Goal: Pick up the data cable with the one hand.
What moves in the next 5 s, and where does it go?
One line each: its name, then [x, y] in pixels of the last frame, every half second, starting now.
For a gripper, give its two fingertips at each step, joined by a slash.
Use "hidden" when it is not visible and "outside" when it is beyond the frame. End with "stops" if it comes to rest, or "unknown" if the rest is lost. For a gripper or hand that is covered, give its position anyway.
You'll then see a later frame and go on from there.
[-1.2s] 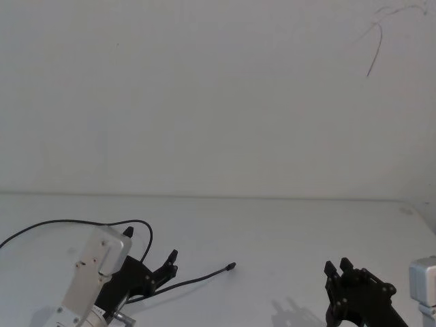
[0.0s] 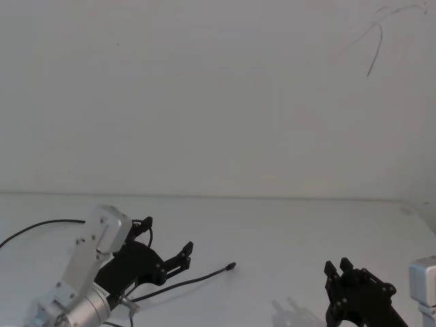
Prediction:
black data cable: [123, 258] [123, 258] [123, 258] [123, 259] [124, 261] [127, 264] [134, 269] [143, 280] [150, 287] [153, 291] [150, 289]
black voltage tester pen: [341, 301] [341, 301] [341, 301] [341, 301] [341, 301] [341, 301] [341, 301] [341, 301] [341, 301] [341, 299] [342, 290]
left gripper: [150, 217]/[191, 243] [170, 229]/[203, 260] [182, 258]/[205, 297] [186, 274]/[202, 305] [191, 290]/[199, 313] [193, 302]/[196, 312] [196, 308]/[197, 313] [196, 320]/[196, 322] [187, 326]/[188, 326] [177, 324]/[177, 326] [167, 321]/[167, 325]
right gripper: [328, 262]/[344, 259] [328, 262]/[344, 259] [328, 262]/[344, 259] [328, 262]/[344, 259] [328, 262]/[344, 259] [328, 262]/[344, 259] [328, 262]/[344, 259] [328, 262]/[344, 259] [328, 262]/[344, 259] [329, 260]/[345, 257] [332, 251]/[348, 249]

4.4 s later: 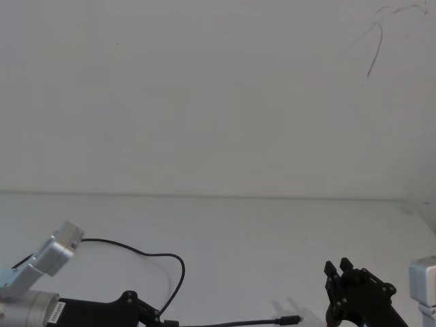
black data cable: [154, 291] [150, 289] [147, 288] stops
black voltage tester pen: [341, 301] [341, 292] [342, 283] [341, 276] [339, 272] [339, 268] stops
left gripper: [178, 324]/[178, 326] [169, 321]/[169, 326] [160, 319]/[159, 324] [154, 317]/[153, 324] stops
right gripper: [328, 262]/[344, 259] [331, 253]/[347, 250] [334, 243]/[350, 242] [336, 234]/[351, 234] [336, 229]/[347, 232] [340, 224]/[345, 227] [341, 221]/[343, 222] stops

